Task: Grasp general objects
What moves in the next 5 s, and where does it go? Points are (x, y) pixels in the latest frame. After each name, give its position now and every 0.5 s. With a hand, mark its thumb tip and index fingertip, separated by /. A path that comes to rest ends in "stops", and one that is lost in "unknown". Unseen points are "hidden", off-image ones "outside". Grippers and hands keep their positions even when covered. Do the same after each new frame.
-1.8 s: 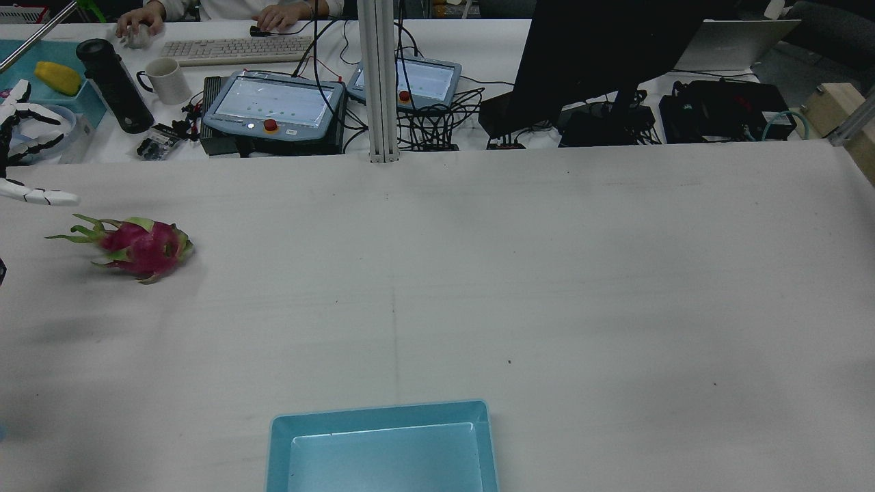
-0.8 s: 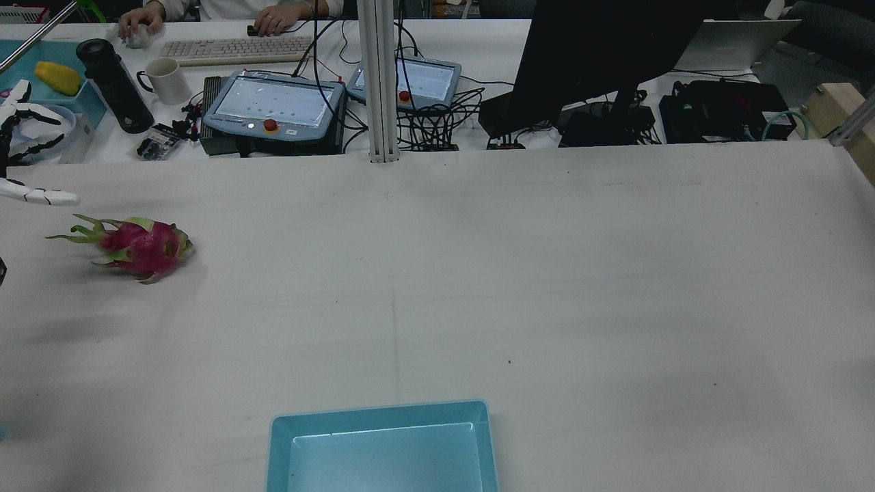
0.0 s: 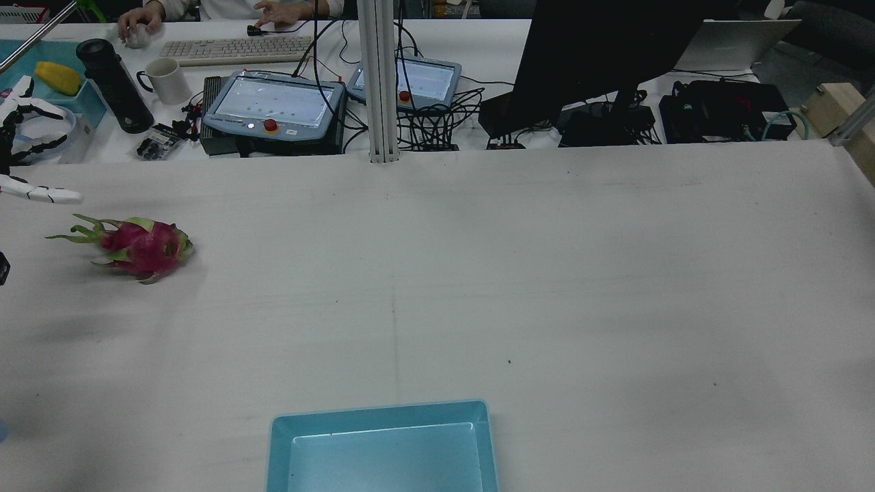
five-fingered robot hand: (82, 198)/(64, 118) (93, 200)/(76, 108) (131, 217)/(129, 125) (134, 218)/(132, 127) (121, 237)/(125, 153) (133, 269)/(141, 192) (140, 281)/(149, 204) (141, 283)/(145, 208) (142, 283)/(148, 209) (139, 287)/(143, 214) (139, 289)/(139, 219)

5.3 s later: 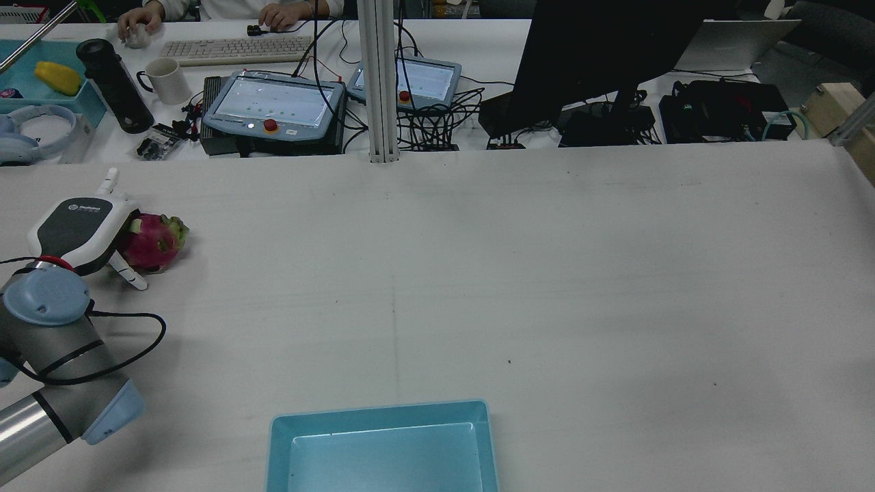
pink dragon fruit: (141, 242) (145, 235) (153, 186) (166, 152) (204, 147) (262, 192) (346, 275) (410, 368) (419, 411) (425, 429) (425, 439)
five-fingered robot hand: (145, 287)/(138, 223) (160, 275)/(137, 217) (171, 230)/(144, 161) (181, 204)/(162, 119) (214, 209)/(204, 105) (261, 258)/(265, 146) (332, 344)/(354, 227) (387, 441)/(424, 321) (392, 481)/(442, 363) (387, 491)/(453, 381) (380, 491)/(455, 388)

